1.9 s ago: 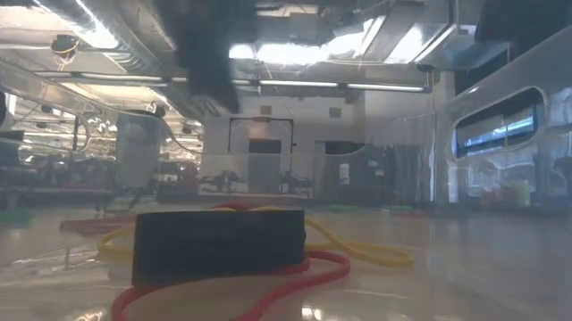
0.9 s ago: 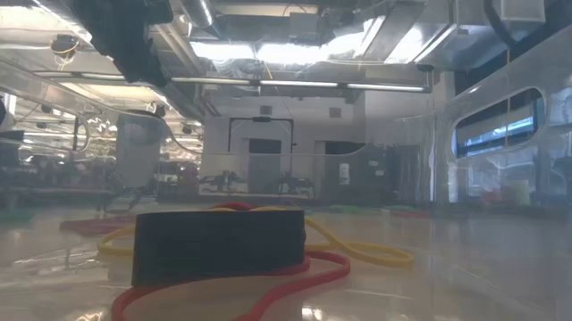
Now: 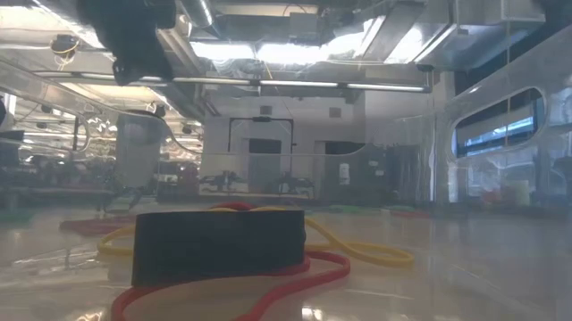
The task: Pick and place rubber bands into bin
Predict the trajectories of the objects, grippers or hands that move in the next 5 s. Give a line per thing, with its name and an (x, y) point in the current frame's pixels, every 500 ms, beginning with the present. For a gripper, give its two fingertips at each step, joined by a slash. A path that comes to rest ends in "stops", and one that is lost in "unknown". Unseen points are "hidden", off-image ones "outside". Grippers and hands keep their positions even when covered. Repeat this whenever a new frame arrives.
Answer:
teal rubber band: (529, 9) hidden hidden (308, 37) (296, 58) (248, 120) (230, 208) (265, 267) stops
robot's left gripper: (173, 77)/(173, 77) (179, 77)/(179, 77) (183, 81)/(183, 81) (183, 81)/(183, 81) (182, 80)/(182, 80) (175, 75)/(175, 75) (161, 64)/(161, 64) (157, 61)/(157, 61) (157, 66)/(155, 61) (180, 109)/(176, 103) (143, 172)/(141, 169)
robot's right gripper: outside outside outside outside outside (280, 10)/(281, 10) (289, 120)/(293, 124) (308, 23)/(323, 64) (412, 8)/(412, 9) (501, 116)/(500, 118) (532, 153)/(532, 153)

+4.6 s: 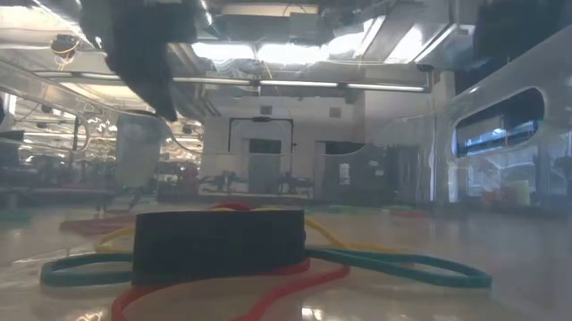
red rubber band: (105, 226) (105, 226) (105, 226) (159, 160) (290, 40) (188, 144) (170, 202) (207, 217) stops
robot's left gripper: (175, 123)/(171, 119) (136, 186)/(134, 185) (123, 233)/(123, 234) (191, 100)/(191, 100) outside (163, 80)/(163, 80) (148, 139)/(146, 133) (213, 84)/(214, 73) (245, 88)/(245, 88) (191, 112)/(191, 112) (182, 106)/(182, 106)
robot's right gripper: (509, 126)/(509, 127) (542, 151)/(542, 151) (556, 97)/(556, 98) outside outside outside outside outside (476, 63)/(476, 64) (411, 139)/(411, 139) (467, 193)/(477, 191)

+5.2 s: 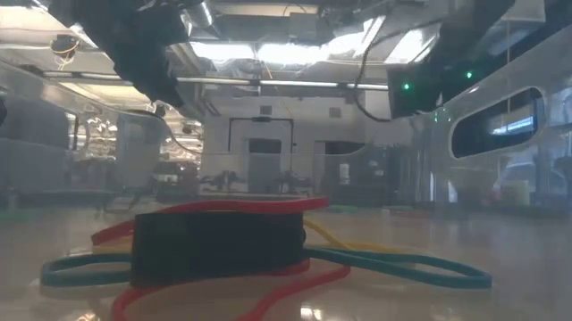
blue rubber band: (398, 208) (398, 208) (460, 138) (440, 59) hidden (317, 121) (389, 213) (396, 249) stops
robot's left gripper: (182, 106)/(182, 106) (183, 106)/(183, 106) (185, 104)/(185, 104) (185, 100)/(184, 100) (177, 92)/(176, 92) (166, 101)/(166, 101) (163, 103)/(163, 103) (162, 109)/(162, 109) (166, 148)/(164, 144) (125, 192)/(123, 193) (114, 212)/(113, 213)
robot's right gripper: (467, 207)/(480, 204) (471, 222)/(472, 222) (457, 130)/(457, 130) (427, 47)/(427, 47) outside (368, 163)/(368, 163) (367, 118)/(393, 124) (370, 64)/(370, 64) (462, 109)/(462, 109) (494, 126)/(494, 126) (475, 119)/(474, 119)

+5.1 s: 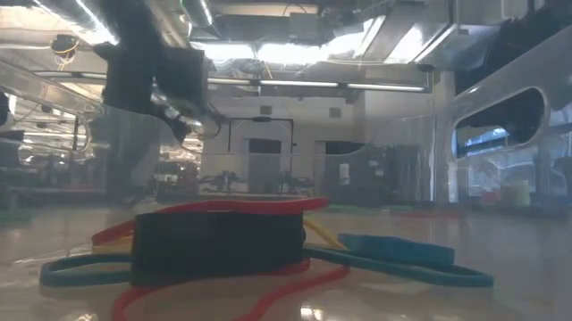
wide black rubber band: (123, 202) (189, 85) (229, 87) (143, 120) (57, 208) (22, 243) stops
green rubber band: (368, 206) (368, 206) (368, 206) (368, 206) (368, 206) (368, 206) (368, 206) (368, 206) (368, 206) (368, 206) (410, 176)
robot's left gripper: (118, 202)/(117, 202) (195, 91)/(195, 90) (224, 106)/(224, 105) (135, 141)/(134, 135) (157, 117)/(164, 110) (281, 146)/(281, 146) (236, 145)/(236, 145) (191, 133)/(191, 133) (173, 137)/(173, 137) stops
robot's right gripper: (473, 119)/(473, 119) (480, 119)/(480, 119) (518, 124)/(517, 124) (528, 123)/(526, 123) (528, 122)/(526, 124) (512, 100)/(509, 101) (400, 88)/(400, 88) (389, 156)/(393, 156) (405, 199)/(421, 198) (409, 216)/(415, 216) (412, 153)/(412, 153)

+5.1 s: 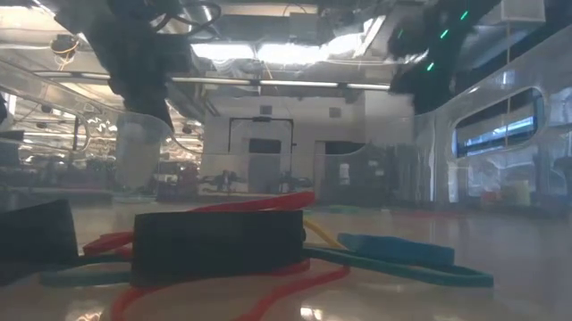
green rubber band: (418, 169) (444, 103) (416, 87) (344, 116) (271, 144) (228, 199) stops
robot's left gripper: (171, 133)/(171, 133) (166, 128)/(166, 128) (162, 126)/(162, 126) (160, 126)/(159, 126) (162, 128)/(162, 127) (162, 128)/(162, 127) (170, 131)/(163, 123) (208, 124)/(208, 120) (217, 184)/(222, 186) (215, 217)/(218, 219) (216, 194)/(216, 194)
robot's right gripper: (419, 134)/(419, 134) (453, 63)/(453, 63) (413, 56)/(413, 56) (302, 41)/(302, 41) (281, 65)/(299, 85) (336, 49)/(343, 63) (444, 41)/(445, 42) outside outside outside outside

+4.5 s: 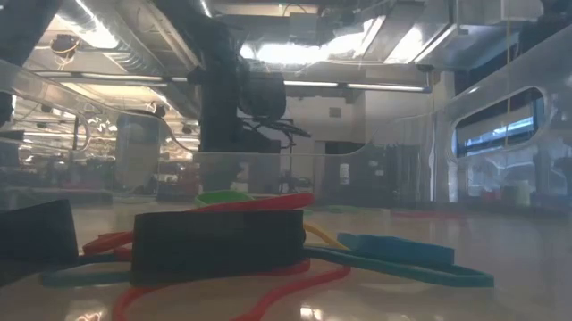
red rubber band: hidden hidden (236, 120) (250, 126) (268, 134) (261, 167) (234, 212) stops
robot's left gripper: (215, 217)/(218, 219) (216, 194)/(216, 194) (227, 88)/(227, 87) outside outside (178, 146)/(178, 146) (184, 199)/(177, 196) (232, 84)/(230, 81) (246, 59)/(246, 59) (166, 94)/(166, 94) (145, 100)/(145, 100)

